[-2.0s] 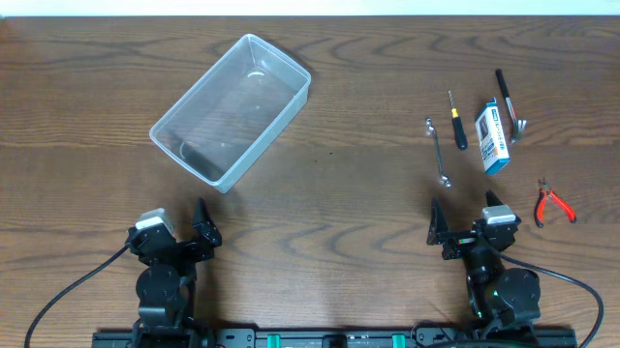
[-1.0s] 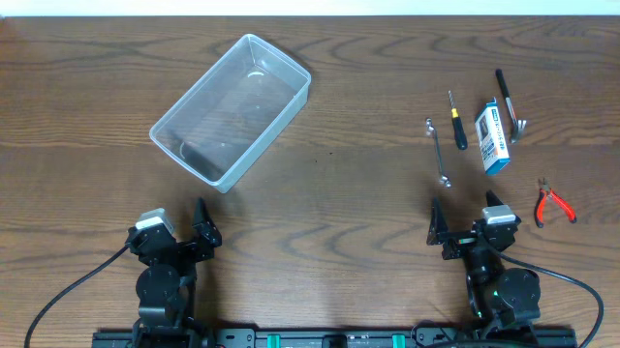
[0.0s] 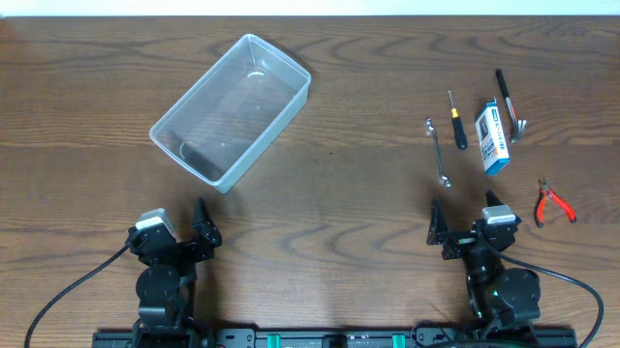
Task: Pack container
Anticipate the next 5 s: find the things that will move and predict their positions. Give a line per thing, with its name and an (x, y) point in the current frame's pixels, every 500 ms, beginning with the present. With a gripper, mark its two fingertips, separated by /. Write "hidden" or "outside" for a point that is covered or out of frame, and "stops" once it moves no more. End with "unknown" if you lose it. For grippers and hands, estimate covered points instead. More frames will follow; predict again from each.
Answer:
robot's left gripper: (159, 212)/(200, 200) (159, 212)/(200, 200) (159, 212)/(200, 200) (155, 198)/(197, 186) (111, 31)/(172, 23) (118, 28)/(179, 23) (140, 99)/(190, 82) (173, 124)/(204, 109) (185, 118)/(203, 111) (193, 136)/(208, 127) (200, 135)/(215, 126)
robot's right gripper: (434, 198)/(486, 192) (434, 198)/(486, 192) (434, 198)/(486, 192) (452, 183)/(506, 182) (444, 13)/(511, 1) outside (368, 8)/outside (308, 58)/(339, 41) (285, 75)/(310, 56) (287, 81)/(314, 59) (296, 91)/(321, 71)

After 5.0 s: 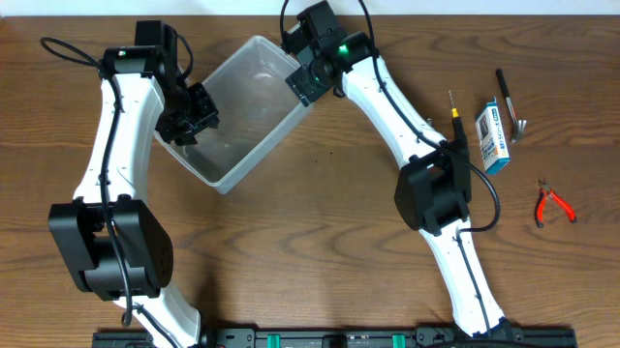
clear plastic container: (233, 113) (237, 115) (238, 115) (243, 116) (259, 116) (282, 116) (303, 118) (312, 120) stops
robot's left gripper: (200, 135)/(215, 126) (204, 135)/(216, 127) (209, 148)/(210, 147) (180, 148)/(181, 147) (195, 161)/(195, 161) (208, 140)/(209, 139) (220, 134)/(221, 133) (237, 127)/(238, 126) (239, 120)/(240, 120) (245, 117)/(250, 115) (247, 95)/(248, 95)
robot's right gripper: (296, 91)/(321, 71) (304, 86)/(314, 79) (312, 84)/(314, 83) (318, 85)/(319, 84) (336, 90)/(337, 89) (360, 98)/(361, 98) (373, 115)/(380, 113) (374, 128)/(395, 121) (380, 114)/(401, 108) (371, 93)/(371, 93) (369, 117)/(369, 117)

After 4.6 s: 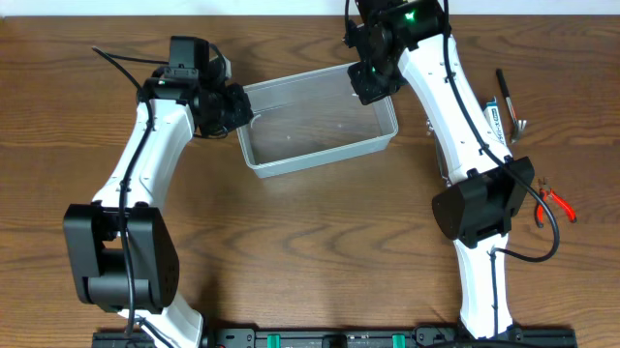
clear plastic container: (317, 119) (317, 119) (317, 119) (317, 120) (319, 123) (321, 125) (323, 125) (326, 124) (335, 123) stops
robot's left gripper: (247, 114)/(251, 112) (245, 98)/(246, 97) (239, 111)/(240, 110) (238, 112)/(239, 111) (238, 115)/(238, 115) (203, 118)/(204, 118) (210, 141)/(211, 141) (242, 136)/(243, 136) (257, 132)/(258, 132) (245, 129)/(246, 128) (232, 115)/(233, 115)
robot's right gripper: (369, 93)/(369, 93) (370, 122)/(370, 122) (374, 131)/(374, 131) (376, 131)/(376, 131) (384, 148)/(384, 148) (360, 139)/(389, 129) (366, 87)/(402, 75) (400, 88)/(428, 79) (407, 87)/(436, 79) (457, 71)/(457, 71) (412, 116)/(412, 116)

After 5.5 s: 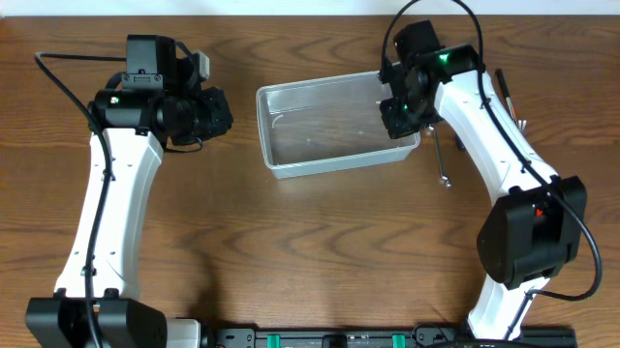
blue and white box: hidden (492, 137) (492, 137) (492, 137) (492, 137) (492, 137) (492, 137) (492, 137) (495, 136) (494, 108) (458, 32)
robot's left gripper: (229, 118)/(230, 117) (229, 118)/(230, 118) (228, 121)/(231, 120) (206, 132)/(246, 119) stops
robot's right gripper: (396, 129)/(396, 129) (395, 146)/(395, 146) (381, 150)/(391, 147) (410, 95)/(458, 85) (487, 90)/(518, 88) (497, 116)/(530, 117) (484, 136)/(513, 136) (481, 147)/(507, 147) (491, 153)/(496, 153) (504, 116)/(511, 116) (427, 56)/(434, 52)

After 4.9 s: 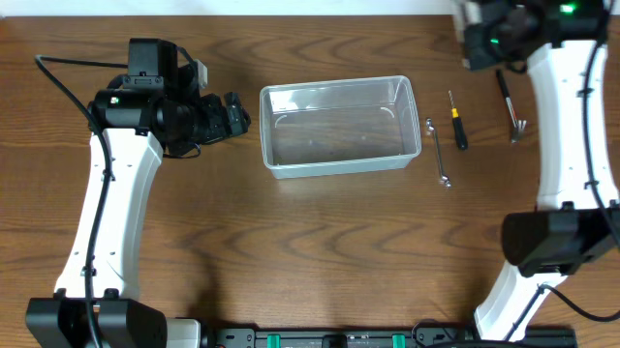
blue and white box: (469, 22) (414, 73) (358, 123) (339, 146) (335, 139) stops
robot's right gripper: (457, 47)/(464, 44) (361, 113)/(362, 106) (358, 143)/(358, 136) (361, 158)/(362, 141) (353, 157)/(361, 114) (390, 91)/(431, 65) (495, 76)/(538, 73) (514, 94)/(555, 94) (503, 112)/(537, 113) (508, 122)/(540, 124) (499, 133)/(530, 134)

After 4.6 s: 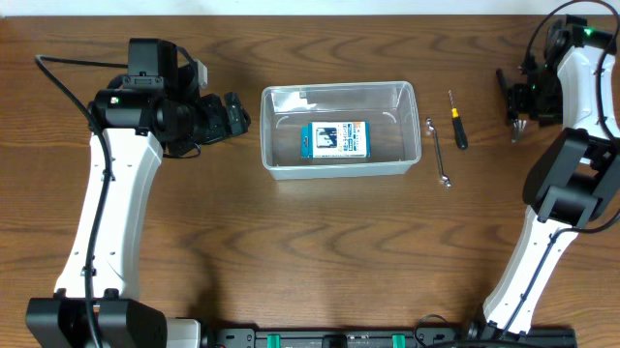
small black-handled hammer: (510, 106) (509, 106) (508, 106) (508, 97) (509, 52) (511, 7) (381, 25) (334, 102) (341, 130) (333, 144) (319, 158)
robot's right gripper: (508, 123)/(540, 124) (499, 132)/(529, 134) (496, 135)/(525, 137) (504, 136)/(514, 137) (509, 137)/(513, 137) (502, 48)/(506, 48) (384, 60)/(387, 56) (376, 130)/(377, 127) (377, 151)/(378, 148) (372, 169)/(382, 134) (367, 162)/(383, 125)

